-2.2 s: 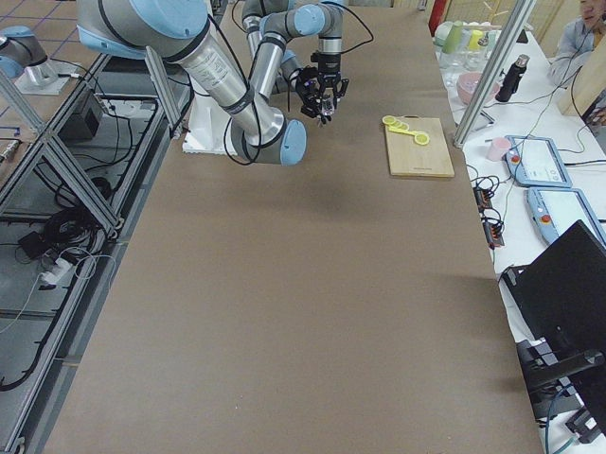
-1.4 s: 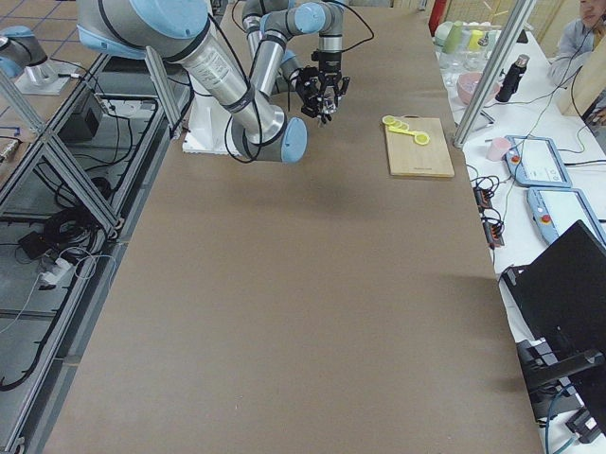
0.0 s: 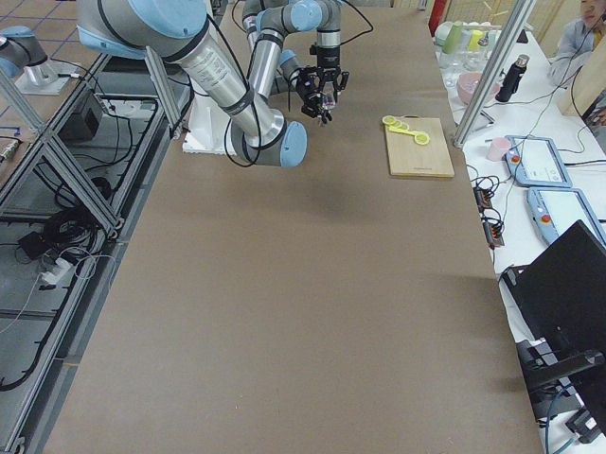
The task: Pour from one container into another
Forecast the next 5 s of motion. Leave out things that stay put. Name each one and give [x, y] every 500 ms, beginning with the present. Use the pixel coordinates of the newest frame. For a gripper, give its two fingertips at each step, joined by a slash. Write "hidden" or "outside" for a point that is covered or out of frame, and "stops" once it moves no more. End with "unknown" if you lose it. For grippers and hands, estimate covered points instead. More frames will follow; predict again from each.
small clear glass: [329, 100] [334, 101] [347, 110] [360, 119] [369, 137] [378, 155] [381, 171] [375, 186] [369, 195] [362, 203] [357, 210]
steel jigger: [323, 113] [324, 113] [337, 106] [353, 99] [364, 87] [374, 74] [381, 64] [382, 59] [377, 59] [373, 59] [369, 59]
robot's left gripper: [332, 121]/[327, 123] [332, 121]/[328, 123] [337, 117]/[333, 119] [356, 104]/[352, 107] [373, 87]/[369, 90] [382, 77]/[379, 80] [393, 70]/[390, 74] [391, 64]/[388, 68] [386, 60]/[383, 64] [384, 60]/[382, 63] [375, 63]/[374, 66]
robot's right gripper: [322, 105]/[335, 104] [327, 108]/[340, 106] [337, 115]/[351, 113] [352, 125]/[367, 124] [362, 137]/[377, 137] [374, 151]/[389, 153] [380, 169]/[395, 172] [378, 186]/[392, 189] [360, 197]/[375, 200] [352, 210]/[367, 210] [353, 212]/[367, 212]

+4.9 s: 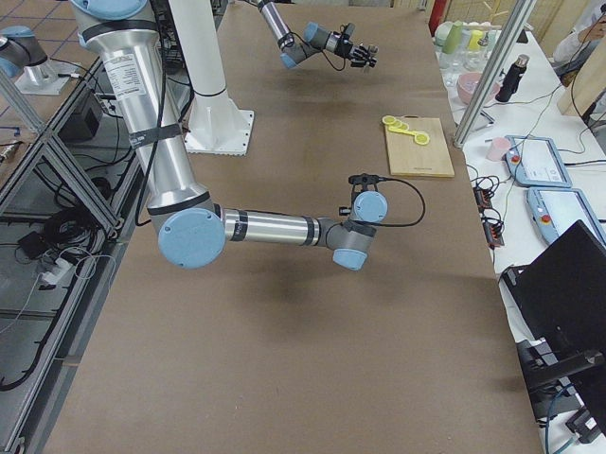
robot's right gripper: [353, 212]/[367, 211] [350, 210]/[364, 210] [344, 214]/[358, 213] [343, 217]/[356, 217] [343, 217]/[357, 217] [339, 217]/[364, 216] [341, 211]/[366, 210] [355, 193]/[382, 195] [386, 186]/[415, 193] [405, 202]/[431, 218] [397, 235]/[414, 261]

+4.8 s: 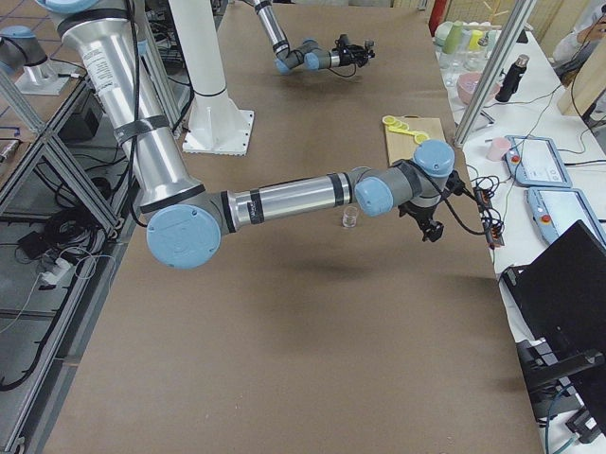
robot's right gripper: [403, 216]/[425, 238] [378, 267]/[390, 296] [337, 310]/[341, 344] [340, 315]/[336, 349] [338, 319]/[334, 353] [337, 329]/[334, 363] [337, 333]/[334, 368] stops

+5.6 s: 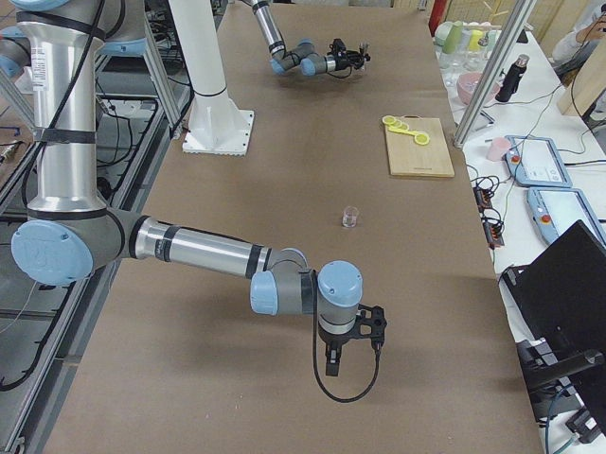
robot's left gripper: [369, 56]/[370, 58] [367, 56]/[370, 60] [365, 55]/[370, 61] [360, 51]/[367, 60] [357, 49]/[363, 58] [357, 48]/[363, 58] [356, 45]/[363, 55] [352, 36]/[358, 45] [348, 28]/[353, 37] [345, 22]/[350, 32] [349, 25]/[354, 38]

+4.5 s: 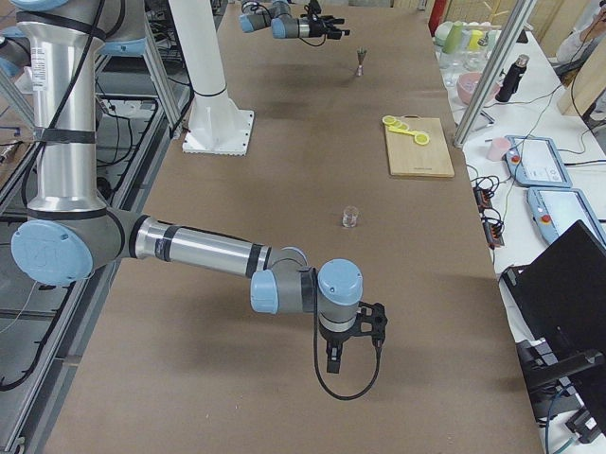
robot's left gripper: [345, 22]/[350, 32] [348, 25]/[353, 37] [363, 21]/[366, 39] [388, 18]/[384, 38] [404, 28]/[397, 44] [408, 12]/[405, 24] outside/[385, 5] outside/[358, 5] outside/[350, 5] outside/[353, 1] outside/[349, 0]

